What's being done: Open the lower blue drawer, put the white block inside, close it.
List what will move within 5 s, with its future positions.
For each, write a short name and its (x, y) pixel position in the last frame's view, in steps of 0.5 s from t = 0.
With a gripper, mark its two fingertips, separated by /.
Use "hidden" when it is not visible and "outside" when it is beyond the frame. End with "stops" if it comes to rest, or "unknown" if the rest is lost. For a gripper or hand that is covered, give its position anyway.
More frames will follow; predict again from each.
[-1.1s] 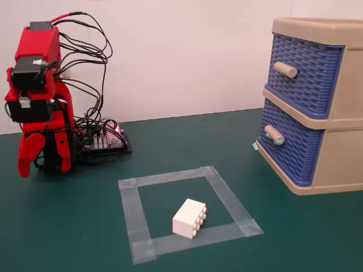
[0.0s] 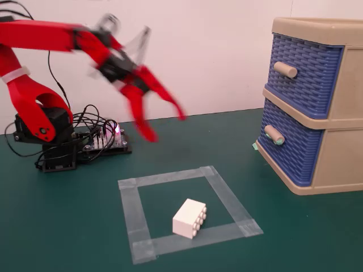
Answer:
white block: (189, 218) (189, 218) (189, 218) (189, 218) (189, 218) (189, 218) (189, 218) (187, 218) (172, 214) (227, 109) (256, 89)
blue drawer with green-tipped handle: (316, 136) (316, 136) (316, 136) (309, 137) (280, 140) (272, 141) stops
red gripper: (154, 141)/(183, 118) (196, 141)/(216, 120) (238, 141)/(249, 122) (263, 142)/(268, 125) (220, 145)/(230, 128) (175, 156)/(197, 136) (149, 182)/(187, 177) (164, 219)/(205, 221) (159, 216)/(188, 222) (214, 118)/(247, 103) (241, 97)/(266, 81)

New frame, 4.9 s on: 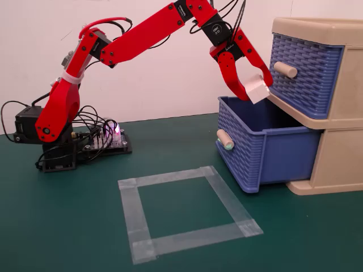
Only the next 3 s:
blue drawer with green-tipped handle: (272, 141) (272, 141) (272, 141) (316, 136) stops
red gripper: (246, 100)/(270, 84) (218, 86)/(252, 67) (184, 137)/(219, 140) (252, 148)/(282, 133) (154, 109)/(197, 105) (89, 142)/(130, 139) (24, 175)/(64, 172)

